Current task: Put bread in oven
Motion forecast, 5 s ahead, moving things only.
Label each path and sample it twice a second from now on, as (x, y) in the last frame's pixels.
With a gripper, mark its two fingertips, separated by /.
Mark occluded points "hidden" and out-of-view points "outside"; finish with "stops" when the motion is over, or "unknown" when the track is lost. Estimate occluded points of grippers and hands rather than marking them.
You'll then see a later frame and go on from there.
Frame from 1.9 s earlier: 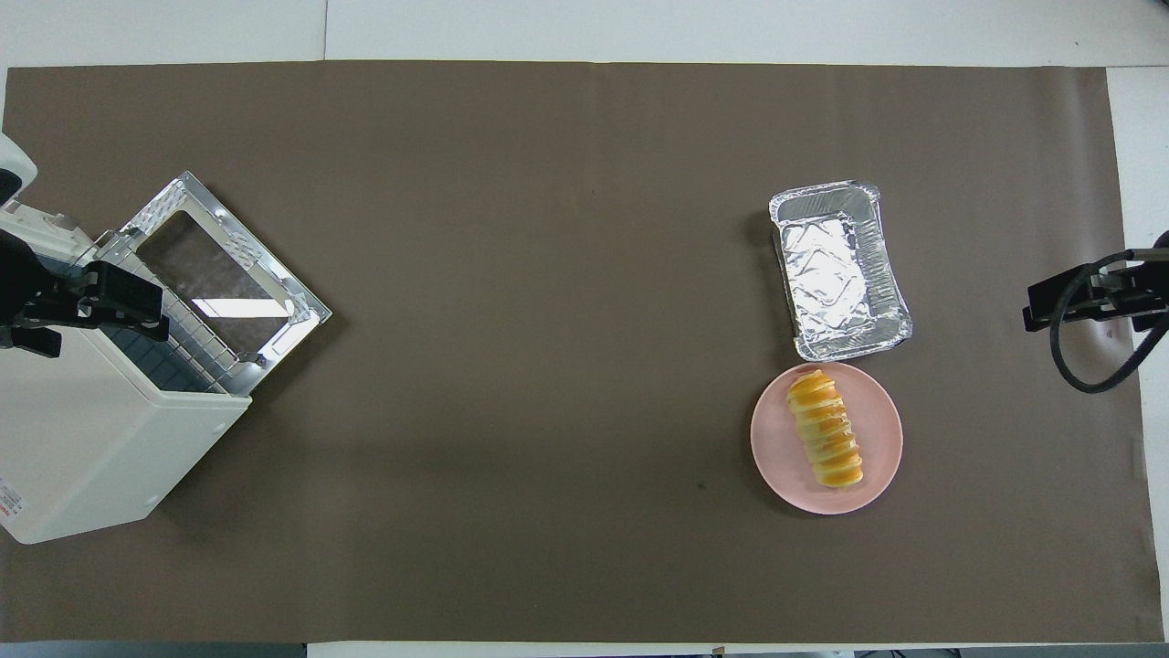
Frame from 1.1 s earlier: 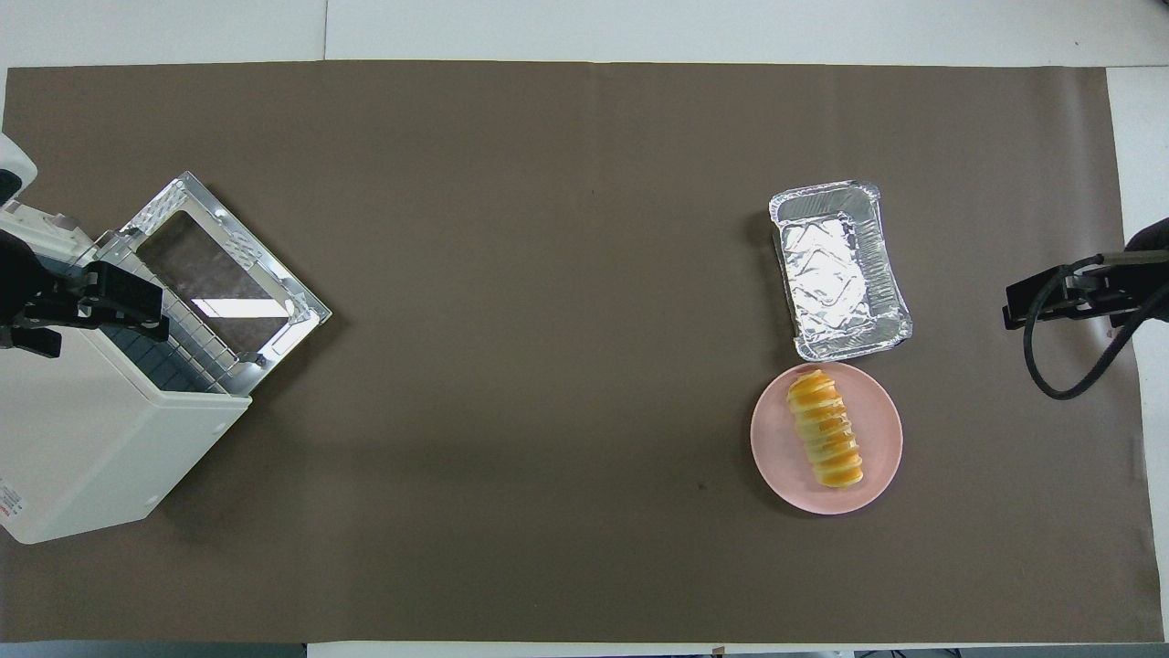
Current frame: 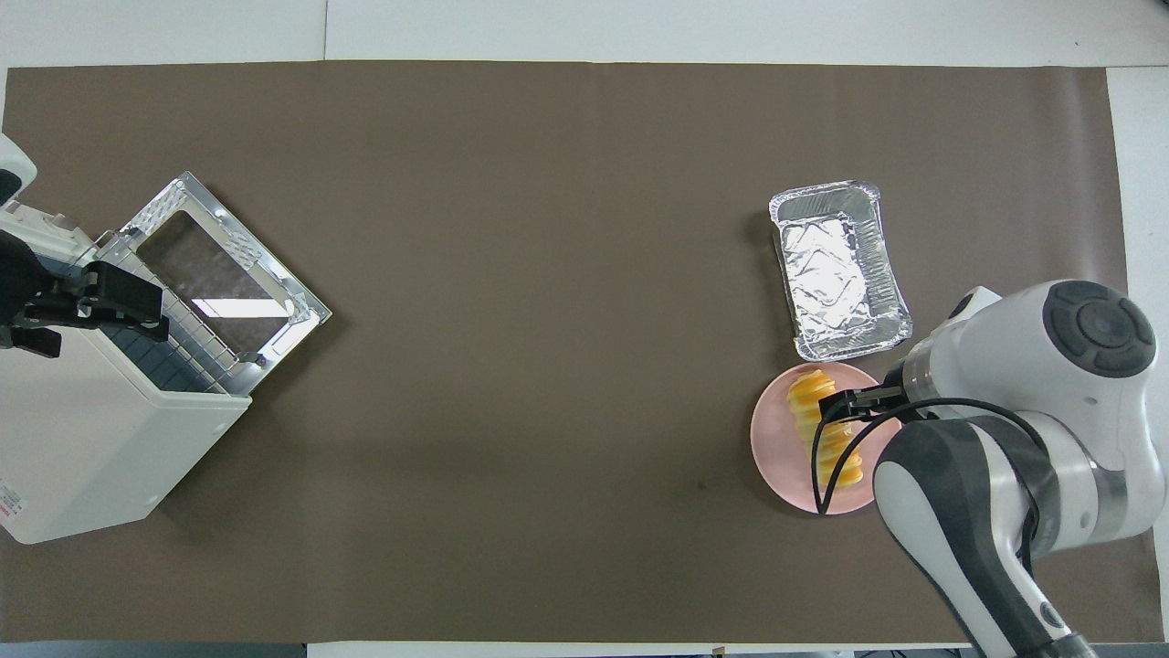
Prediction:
ridged yellow bread roll: (826, 430) (826, 430) (826, 430) (829, 426) (869, 380) (883, 315) (856, 256) (839, 269) (819, 275) (810, 278) (809, 280)
robot's right gripper: (906, 408)/(834, 415) (860, 426)/(794, 437) (859, 442)/(795, 453) (840, 447)/(817, 450) (846, 431)/(839, 432) (913, 328)/(906, 328) (863, 278)/(856, 278) (844, 285)/(838, 285) (836, 287)/(818, 288) (902, 254)/(839, 264) (912, 273)/(851, 283)

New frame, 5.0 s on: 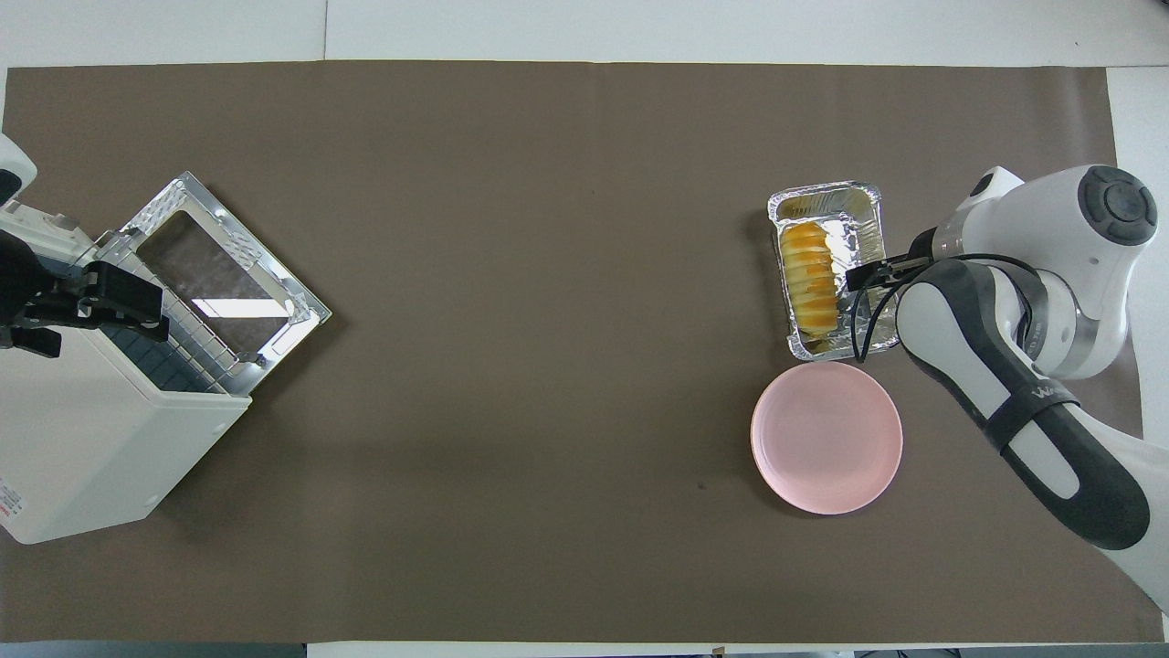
ridged yellow bread roll: (809, 280) (806, 278) (753, 254) (587, 270) (563, 272) (559, 274) (559, 274) (559, 274) (559, 274) hidden hidden
aluminium foil tray: (837, 271) (833, 269) (773, 243) (603, 264) (578, 266) stops
robot's left gripper: (157, 329)/(54, 345) (157, 329)/(54, 345) (157, 329)/(54, 345) (157, 329)/(54, 345) (157, 329)/(54, 345) (157, 329)/(54, 345) (163, 314)/(60, 329) (288, 276)/(191, 282) (527, 264)/(445, 265) (622, 266)/(551, 269) (661, 286)/(595, 287)
robot's right gripper: (911, 276)/(851, 286) (889, 284)/(866, 288) (818, 240)/(817, 240) (651, 268)/(650, 268) (621, 270)/(620, 270) (640, 269)/(612, 268) (786, 263)/(711, 260) (997, 312)/(906, 320) (1071, 310)/(979, 310) (1081, 309)/(987, 310) (1084, 308)/(990, 310)

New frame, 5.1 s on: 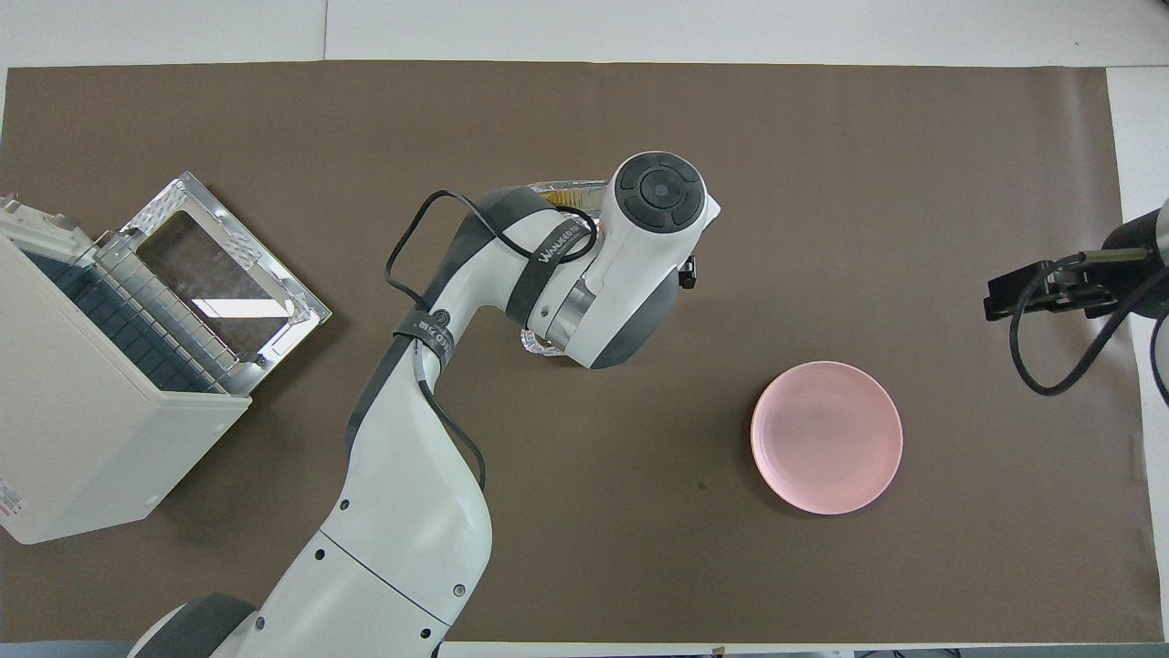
ridged yellow bread roll: hidden hidden hidden hidden hidden (221, 252) (149, 272) (131, 292) (123, 309) (115, 319) (111, 326)
aluminium foil tray: (577, 267) (577, 267) (579, 267) (525, 249) (368, 237) (231, 240) (160, 261) (142, 281) (132, 296) (122, 304) (118, 308)
robot's left gripper: (661, 286)/(595, 287) (653, 295)/(612, 297) (629, 300)/(627, 300) (584, 279)/(583, 279) (451, 225)/(449, 226) (296, 215)/(295, 216) (226, 234)/(225, 235) (203, 252)/(203, 253) (194, 271)/(193, 272) (189, 289)/(188, 290) (175, 312)/(174, 313)

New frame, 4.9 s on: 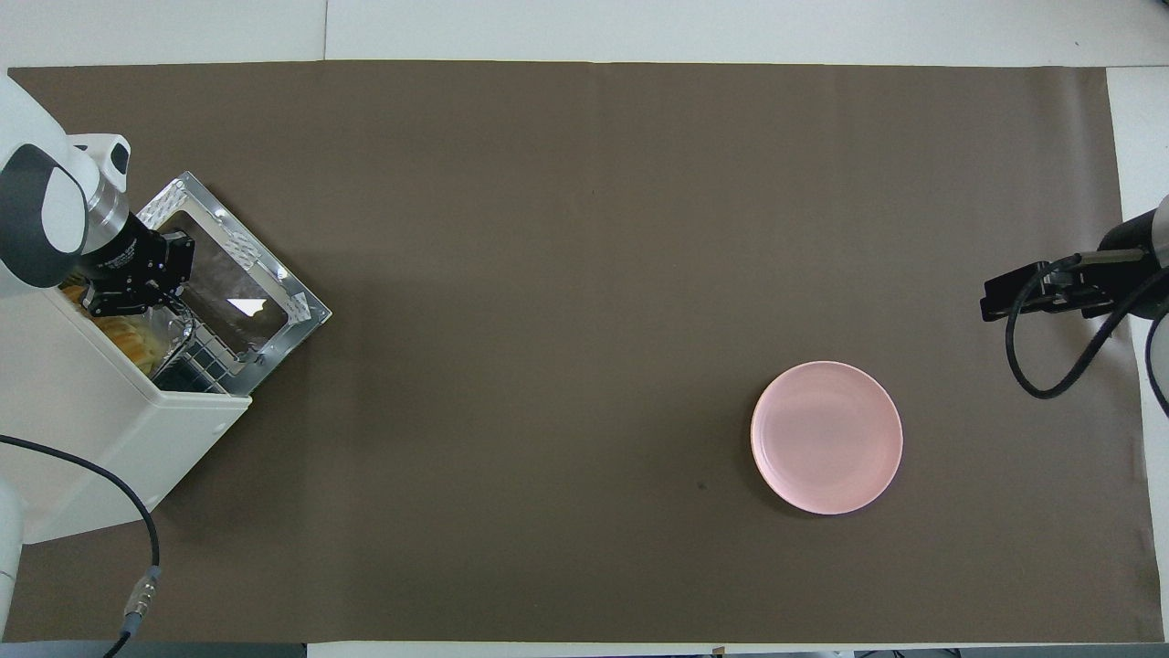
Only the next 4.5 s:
robot's left gripper: (177, 306)/(176, 306) (177, 315)/(176, 315) (196, 284)/(147, 316) (193, 228)/(117, 263) (182, 227)/(89, 248) (97, 289)/outside (89, 360)/outside (120, 333)/(22, 337) (124, 328)/(29, 324) (188, 325)/(92, 320)

